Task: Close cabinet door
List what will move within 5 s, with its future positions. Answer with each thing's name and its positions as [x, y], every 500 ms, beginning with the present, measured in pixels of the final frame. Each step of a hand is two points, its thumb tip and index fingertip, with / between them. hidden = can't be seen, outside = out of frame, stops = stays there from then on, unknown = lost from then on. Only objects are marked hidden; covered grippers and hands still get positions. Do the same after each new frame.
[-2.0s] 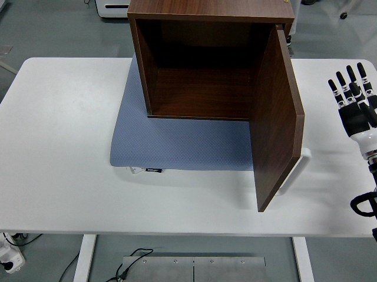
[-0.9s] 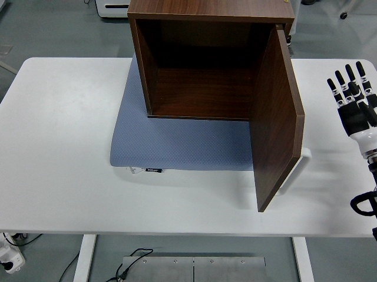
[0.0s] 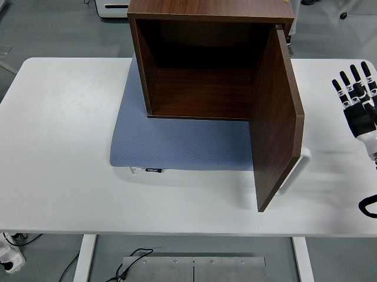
brown wooden cabinet door with white handle: [276, 116] [276, 116] [276, 116] [276, 116] [276, 116] [276, 116] [275, 116] [271, 116] [256, 115] [235, 107] [221, 98]
black and white robot hand: [356, 84]/[363, 62] [361, 95]/[369, 73] outside outside outside [366, 165]/[372, 129] [332, 161]/[335, 118] [300, 165]/[295, 115] [274, 166]/[269, 114] [254, 165]/[246, 111] [238, 157]/[228, 105]

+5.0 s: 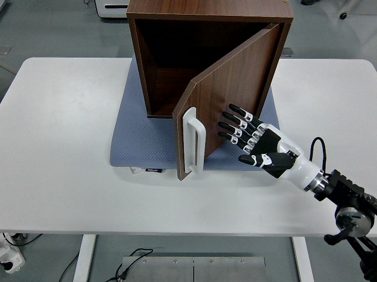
brown wooden cabinet door with white handle: [222, 99] [212, 89] [208, 80] [208, 72] [209, 66] stops
black and white robot hand: [240, 158]/[230, 106] [217, 148]/[206, 96] [197, 135]/[187, 86] [180, 118]/[173, 76] [195, 82]/[191, 54] [198, 80]/[195, 54] [193, 100]/[188, 62] [219, 114]/[215, 72] [257, 114]/[255, 74] [290, 112]/[294, 77] [313, 107]/[318, 79]

